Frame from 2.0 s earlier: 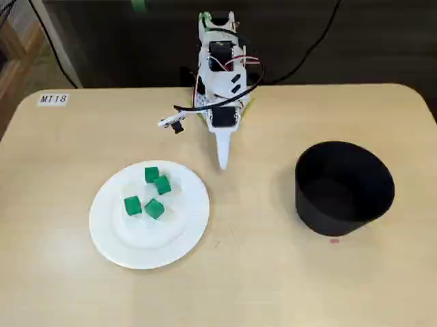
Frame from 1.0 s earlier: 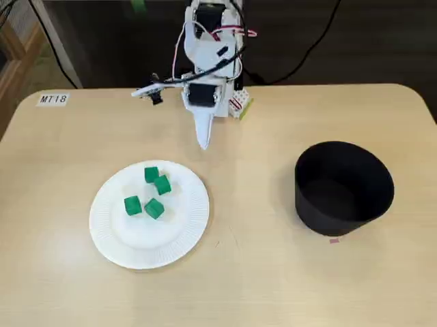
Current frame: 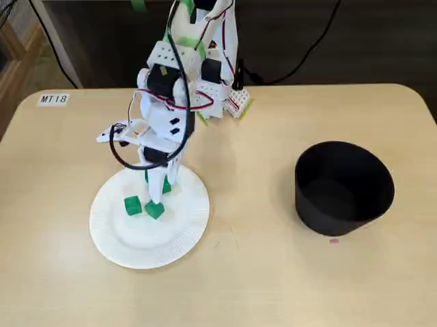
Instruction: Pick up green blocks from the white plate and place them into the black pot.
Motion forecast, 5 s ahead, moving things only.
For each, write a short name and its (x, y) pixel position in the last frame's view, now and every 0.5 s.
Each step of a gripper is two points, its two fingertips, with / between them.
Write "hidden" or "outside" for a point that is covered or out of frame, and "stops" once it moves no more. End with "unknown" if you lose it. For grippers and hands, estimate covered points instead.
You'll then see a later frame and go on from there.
green block: (154, 208) (154, 208) (155, 208) (156, 208) (244, 192) (331, 177) (341, 175) (350, 203) (352, 210) stops
gripper: (169, 184)/(156, 201) (163, 203)/(147, 224) (159, 210)/(142, 228) (159, 206)/(151, 212) (181, 212)/(175, 217) (356, 175)/(364, 174) (337, 171)/(347, 171) (314, 172)/(316, 173) (202, 192)/(202, 192) (150, 184)/(150, 184) (151, 183)/(136, 189)

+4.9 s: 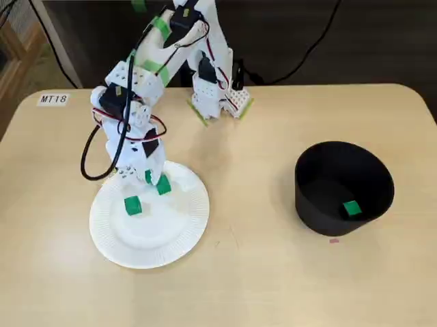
green block: (133, 206) (134, 205) (134, 205) (119, 219) (250, 175) (333, 154) (333, 183) (325, 215) stops
gripper: (154, 181)/(146, 184) (147, 189)/(117, 202) (140, 208)/(127, 213) (125, 226)/(113, 230) (306, 154)/(308, 153) (345, 159)/(353, 157) (342, 164)/(373, 162) (269, 172)/(269, 172) (177, 146)/(177, 146) (171, 157)/(155, 164) (172, 166)/(149, 178)

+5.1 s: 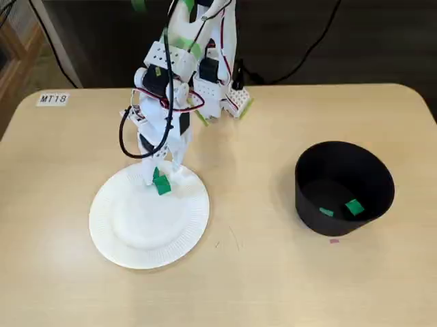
green block: (163, 185) (167, 185) (217, 165) (328, 144) (340, 162) (318, 201) (313, 202) stops
gripper: (172, 169)/(149, 181) (168, 182)/(159, 186) (203, 173)/(195, 174) (321, 152)/(323, 151) (339, 170)/(346, 170) (321, 176)/(328, 176) (181, 151)/(181, 151) (179, 137)/(179, 137) (174, 144)/(149, 153) (167, 158)/(139, 168) (163, 172)/(154, 176)

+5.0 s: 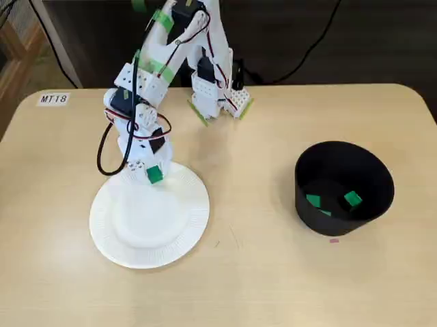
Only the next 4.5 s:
green block: (154, 174) (145, 205) (343, 139) (338, 176) (333, 213) (350, 215) stops
gripper: (163, 172)/(154, 176) (151, 206)/(142, 211) (341, 147)/(346, 144) (356, 165)/(364, 163) (326, 173)/(349, 173) (265, 150)/(265, 150) (229, 160)/(229, 160) (226, 168)/(226, 168) stops

